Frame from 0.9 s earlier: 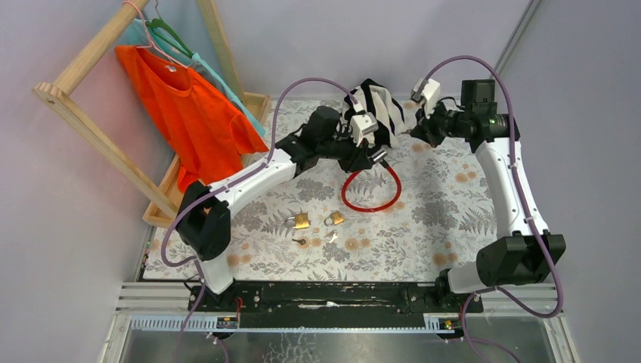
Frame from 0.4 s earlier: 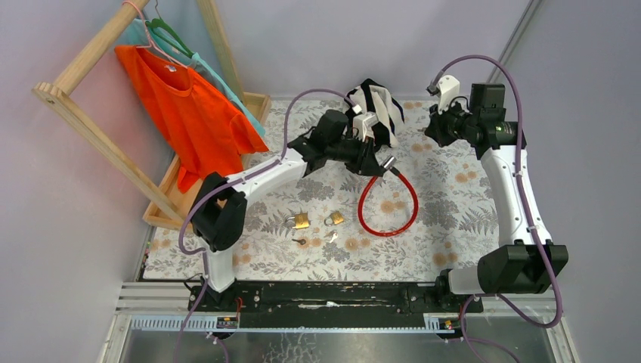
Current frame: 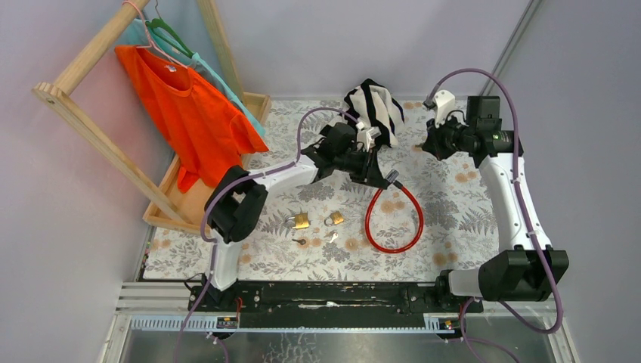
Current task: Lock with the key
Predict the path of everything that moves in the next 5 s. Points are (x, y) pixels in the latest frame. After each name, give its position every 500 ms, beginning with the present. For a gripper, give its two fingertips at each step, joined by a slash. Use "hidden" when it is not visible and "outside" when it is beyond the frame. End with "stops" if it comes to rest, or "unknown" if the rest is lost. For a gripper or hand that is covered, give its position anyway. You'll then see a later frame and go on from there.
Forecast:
red cable lock: (394, 214) (384, 196) stops
small bunch of keys: (420, 146) (415, 163) (401, 190) (388, 218) (386, 238) stops
robot's left gripper: (384, 185)/(387, 185) (368, 167)/(372, 166) (357, 169)/(365, 167) (339, 148)/(356, 152) (310, 111)/(333, 127) (280, 112)/(308, 129) (268, 120)/(297, 136) (260, 130)/(289, 144) (262, 145)/(291, 158) (262, 146)/(290, 161) (270, 145)/(295, 164)
robot's right gripper: (424, 147)/(424, 147) (417, 164)/(417, 164) (403, 189)/(403, 189) (390, 217)/(390, 217) (387, 239)/(387, 239) (386, 240)/(390, 233) (386, 214)/(401, 192) (390, 170)/(413, 150) (393, 162)/(419, 144) (391, 177)/(417, 163) (386, 173)/(412, 159)

